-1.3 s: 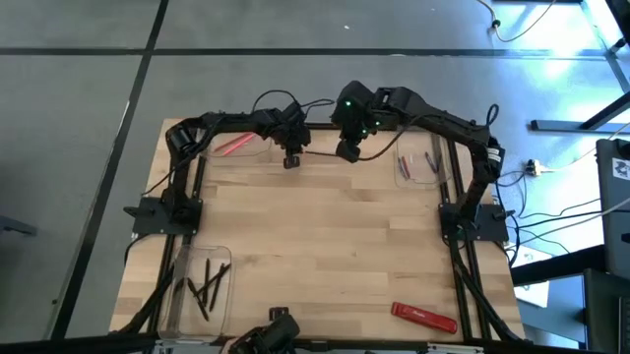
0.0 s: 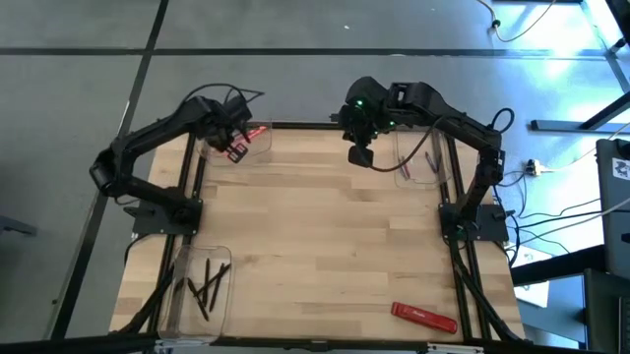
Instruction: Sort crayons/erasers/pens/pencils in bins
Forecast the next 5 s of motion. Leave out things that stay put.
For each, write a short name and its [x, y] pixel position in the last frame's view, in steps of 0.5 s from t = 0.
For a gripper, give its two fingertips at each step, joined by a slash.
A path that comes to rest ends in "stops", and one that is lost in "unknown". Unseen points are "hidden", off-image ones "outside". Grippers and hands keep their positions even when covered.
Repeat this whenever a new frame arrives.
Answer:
robot's left gripper: [223, 143]/[223, 143] [225, 153]/[225, 154] [226, 148]/[229, 151] [242, 158]/[242, 158] [251, 149]/[251, 149] [232, 146]/[232, 146] [226, 149]/[226, 149] [237, 155]/[237, 155] [246, 169]/[246, 169] stops
robot's right gripper: [344, 139]/[344, 138] [344, 139]/[344, 138] [344, 138]/[344, 138] [373, 127]/[373, 127] [405, 150]/[405, 150] [442, 160]/[442, 160] [448, 169]/[448, 169] [422, 181]/[422, 181] [399, 187]/[399, 187] stops

